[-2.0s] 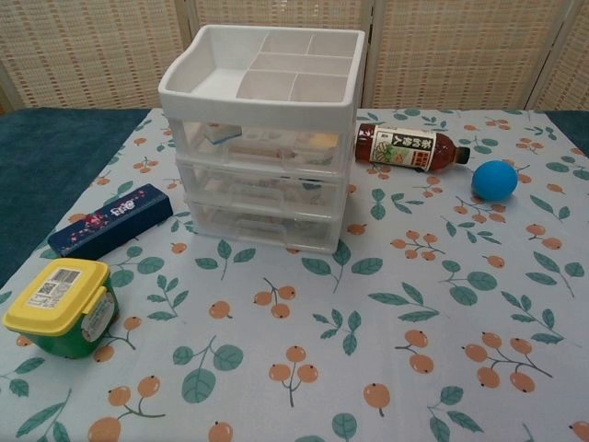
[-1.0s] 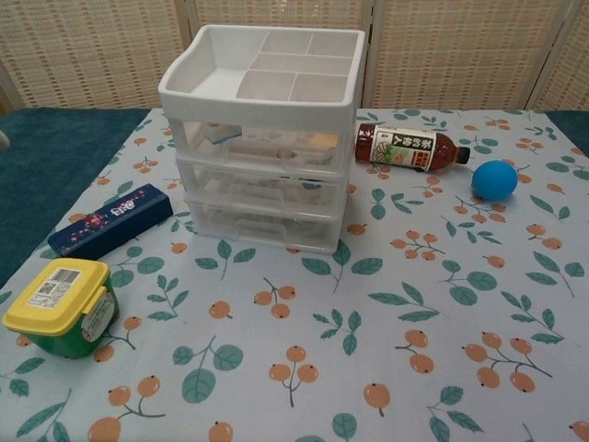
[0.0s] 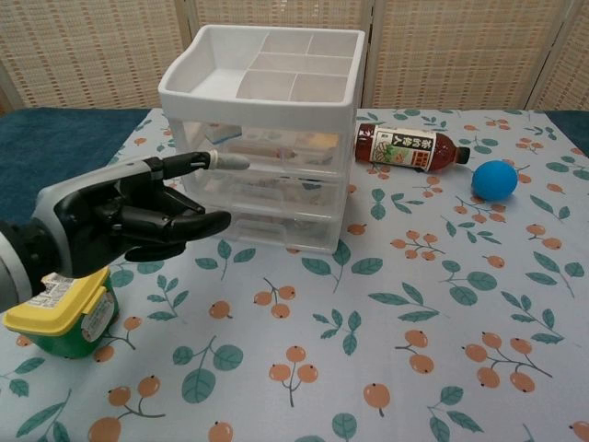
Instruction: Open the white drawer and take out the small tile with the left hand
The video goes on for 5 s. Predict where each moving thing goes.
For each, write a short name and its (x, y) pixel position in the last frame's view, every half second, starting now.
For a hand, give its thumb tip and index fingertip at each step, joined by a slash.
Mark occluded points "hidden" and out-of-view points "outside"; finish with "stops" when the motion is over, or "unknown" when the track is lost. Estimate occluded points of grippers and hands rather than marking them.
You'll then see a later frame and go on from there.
left robot hand: (228, 218)/(248, 164) (279, 204)/(283, 172) (276, 184)/(274, 164) (272, 168)/(269, 154) (277, 159)/(272, 151) (279, 156)/(273, 149) (276, 163)/(271, 156) (274, 173)/(268, 164) (258, 196)/(256, 173) (220, 202)/(237, 142) (191, 203)/(218, 126)

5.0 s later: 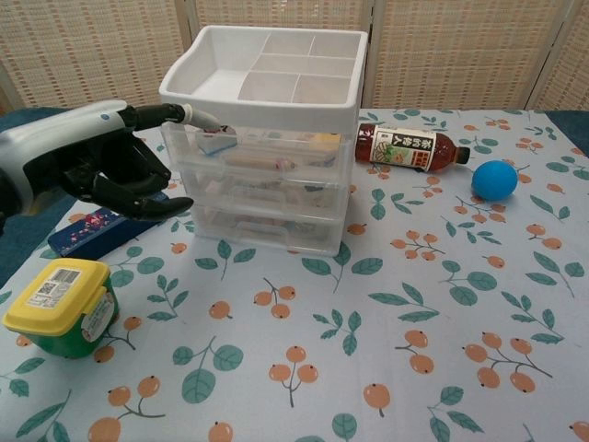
clear plastic drawer: (260, 147) (260, 147) (260, 148) (255, 157) (247, 169) (243, 177) stops
white and blue mahjong tile: (216, 139) (216, 139) (216, 140) (210, 148) (198, 165) (193, 175) stops
left robot hand: (191, 203)/(218, 126) (202, 198)/(226, 128) (211, 199)/(237, 136) (204, 201)/(230, 151) (190, 222)/(219, 174) (180, 233)/(214, 183) (166, 228)/(208, 170) (137, 205)/(198, 142) (112, 183)/(196, 139) (145, 166)/(215, 154) (167, 176)/(229, 169)

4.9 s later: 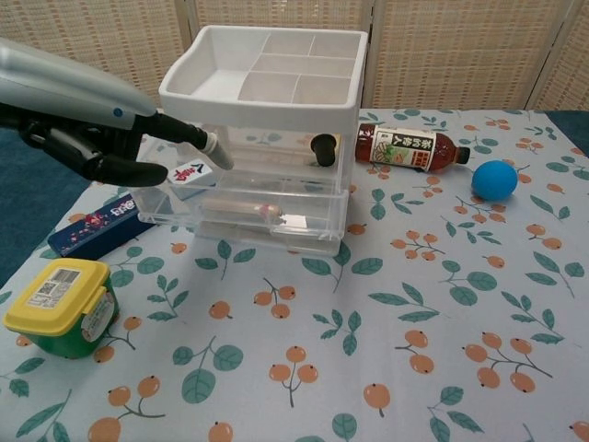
left robot hand: (167, 173)/(230, 167) (168, 185)/(224, 179) (164, 194)/(216, 189) (169, 197)/(215, 192) (173, 192)/(218, 183) (145, 193)/(196, 181) (136, 193)/(176, 187) (133, 196)/(162, 188) (131, 189)/(168, 182) (89, 146)/(150, 138) (140, 134)/(190, 110)

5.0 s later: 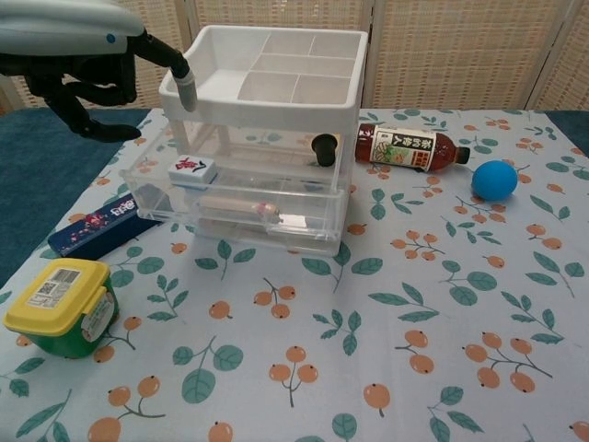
left robot hand: (140, 134)/(190, 110) (171, 163)/(222, 131) (165, 172)/(220, 142) (172, 173)/(228, 144) (183, 178)/(237, 151) (181, 182)/(230, 161) (184, 183)/(230, 163) (181, 183)/(221, 167) (180, 182)/(216, 167) (178, 186)/(213, 171) (183, 187)/(216, 172)

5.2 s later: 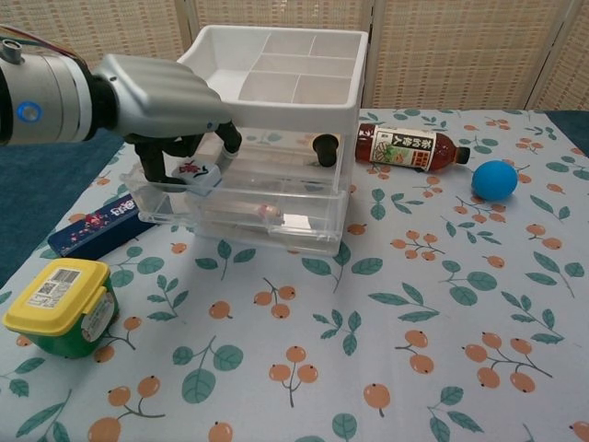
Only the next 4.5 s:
white and blue mahjong tile: (196, 177) (191, 161) (142, 129) (59, 126) (21, 168) (52, 205) (90, 212) (90, 218) (98, 222) (98, 222)
left robot hand: (186, 186)/(218, 171) (180, 171)/(214, 153) (131, 142)/(166, 120) (49, 141)/(85, 118) (12, 182)/(45, 160) (45, 218)/(73, 197) (84, 224)/(109, 204) (79, 225)/(107, 200) (70, 215)/(116, 168) outside

